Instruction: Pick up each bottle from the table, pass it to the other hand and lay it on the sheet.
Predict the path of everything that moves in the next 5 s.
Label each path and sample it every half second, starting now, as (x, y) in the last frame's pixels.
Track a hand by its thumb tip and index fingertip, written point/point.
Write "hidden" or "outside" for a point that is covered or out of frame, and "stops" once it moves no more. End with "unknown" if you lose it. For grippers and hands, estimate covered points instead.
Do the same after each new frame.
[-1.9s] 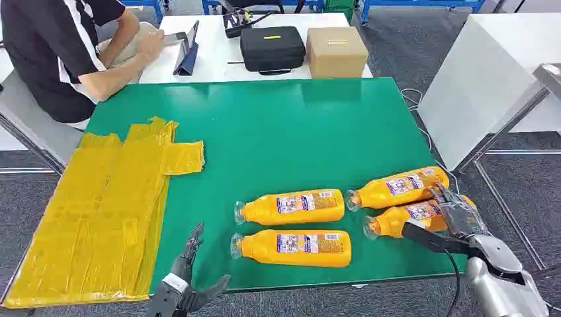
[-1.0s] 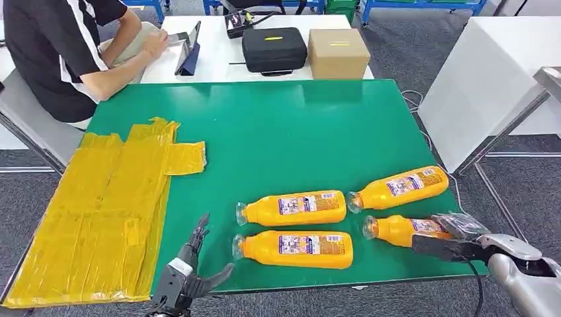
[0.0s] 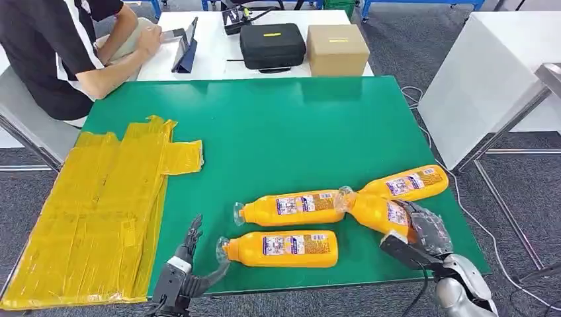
orange detergent bottle: (389, 218) (382, 213) (356, 207) (333, 202) (303, 195) (273, 180) (257, 183) (231, 190) (226, 187) stops
left robot hand: (228, 263)/(201, 216) (227, 260)/(199, 212) (215, 243)/(180, 189) (214, 235)/(175, 171) (256, 251)/(240, 171) (273, 240)/(249, 168) (264, 233)/(240, 166) (254, 219)/(231, 150) (252, 211)/(228, 149) (251, 208)/(240, 163) (251, 208)/(242, 168)
right robot hand: (394, 237)/(394, 201) (373, 231)/(392, 196) (341, 226)/(369, 186) (319, 224)/(345, 178) (284, 216)/(316, 170) (254, 201)/(290, 160) (241, 205)/(274, 163) (222, 216)/(246, 173) (219, 215)/(242, 172) (219, 213)/(242, 169) (221, 215)/(241, 156)
person's hand: (153, 28)/(161, 27) (155, 27)/(163, 28) (156, 28)/(166, 30) (156, 27)/(164, 29) (156, 27)/(165, 28) (163, 24)/(181, 28) (162, 25)/(175, 26) (155, 25)/(163, 25) stops

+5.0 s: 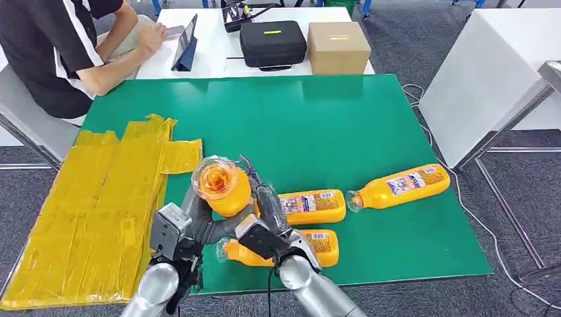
orange detergent bottle: (225, 188) (206, 189) (120, 180) (114, 171) (136, 201) (131, 210) (118, 215) stops
left robot hand: (251, 208)/(242, 168) (213, 215)/(201, 159) (147, 200)/(159, 158) (140, 181)/(145, 144) (163, 210)/(167, 180) (154, 216)/(158, 185) (147, 219)/(139, 176) (149, 218)/(140, 175) (176, 199)/(154, 153) (190, 194)/(159, 145) (185, 207)/(149, 156)
right robot hand: (221, 215)/(241, 156) (272, 202)/(302, 143) (314, 202)/(355, 151) (318, 219)/(355, 164) (313, 224)/(347, 168) (310, 222)/(345, 166) (309, 222)/(341, 166) (307, 222)/(337, 167) (310, 224)/(342, 169) (328, 222)/(353, 170) (369, 218)/(374, 169)

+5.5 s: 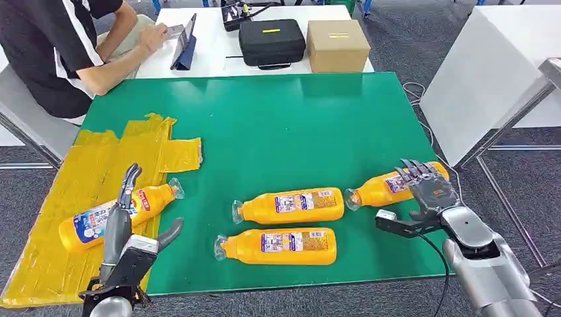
orange detergent bottle: (401, 186) (400, 184) (400, 186) (403, 193) (405, 196) (402, 187) (394, 178) (380, 169) (362, 164) (326, 177) (290, 190)
left robot hand: (181, 220)/(139, 168) (187, 219)/(148, 167) (193, 221)/(155, 167) (198, 220)/(161, 165) (204, 216)/(168, 160) (202, 217)/(165, 165) (202, 219)/(165, 170) (204, 224)/(168, 173) (206, 229)/(172, 176) (209, 233)/(176, 174) (213, 236)/(181, 172)
right robot hand: (410, 214)/(395, 168) (407, 206)/(390, 169) (405, 205)/(386, 167) (405, 211)/(388, 172) (404, 213)/(389, 177) (392, 204)/(392, 170) (379, 194)/(392, 160) (363, 185)/(384, 145) (343, 181)/(371, 137) (310, 197)/(332, 150) (276, 212)/(293, 163)

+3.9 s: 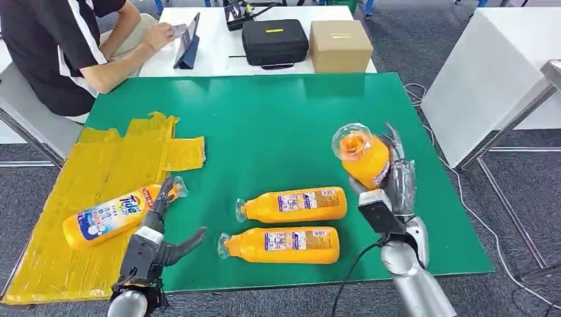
orange detergent bottle: (369, 161) (333, 174) (297, 187) (261, 201) (258, 202) (256, 205) (247, 208) (231, 206) (219, 207) (211, 207) (207, 206)
left robot hand: (205, 229)/(171, 176) (209, 232)/(175, 174) (212, 236)/(180, 173) (216, 239)/(184, 171) (235, 251)/(210, 175) (242, 254)/(218, 176) (241, 250)/(216, 173) (240, 248)/(214, 169) (236, 247)/(209, 166) (230, 246)/(203, 164) (225, 244)/(198, 162)
right robot hand: (350, 178)/(379, 134) (316, 194)/(340, 147) (283, 209)/(301, 160) (250, 225)/(262, 173) (248, 227)/(259, 176) (246, 229)/(256, 178) (239, 233)/(247, 180) (224, 232)/(230, 178) (213, 234)/(218, 180) (205, 233)/(211, 181) (200, 231)/(206, 180)

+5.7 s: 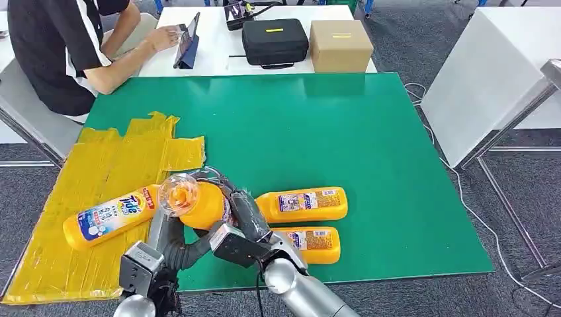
orange detergent bottle: (202, 205) (201, 206) (198, 208) (183, 212) (145, 213) (88, 214) (98, 201) (146, 167) (156, 159) (157, 158) (133, 161)
left robot hand: (219, 224)/(213, 171) (220, 223)/(213, 173) (214, 223)/(201, 176) (194, 223)/(174, 180) (166, 222)/(132, 185) (126, 220)/(67, 188) (132, 233)/(120, 185) (177, 183)/(180, 140) (190, 171)/(196, 137) (194, 173)/(202, 145) (167, 173)/(172, 142)
right robot hand: (196, 230)/(202, 178) (197, 232)/(205, 172) (220, 231)/(235, 163) (267, 226)/(294, 163) (297, 226)/(334, 166) (307, 230)/(349, 172) (310, 230)/(352, 173) (293, 231)/(324, 170) (281, 237)/(305, 175) (272, 245)/(290, 182) (270, 251)/(284, 188)

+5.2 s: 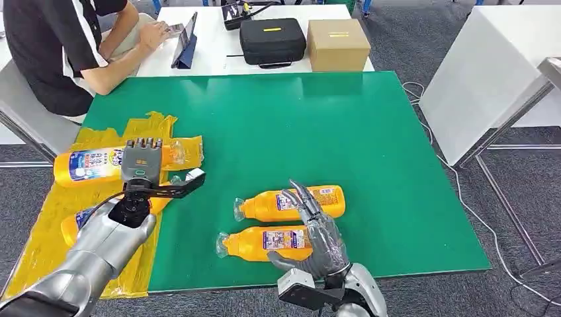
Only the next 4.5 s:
orange detergent bottle: (123, 163) (124, 172) (126, 173) (129, 174) stops
left robot hand: (157, 173)/(160, 140) (155, 175)/(156, 135) (160, 165)/(148, 121) (164, 155)/(140, 107) (169, 166)/(139, 110) (179, 263)/(163, 185) (172, 273)/(149, 199) (169, 264)/(141, 193) (186, 263)/(162, 191) (210, 262)/(191, 192)
right robot hand: (269, 254)/(282, 191) (265, 256)/(275, 194) (260, 258)/(270, 196) (256, 260)/(265, 199) (260, 258)/(270, 198) (295, 239)/(318, 183) (280, 195)/(282, 140) (268, 172)/(261, 118) (301, 177)/(294, 126) (344, 195)/(339, 149)

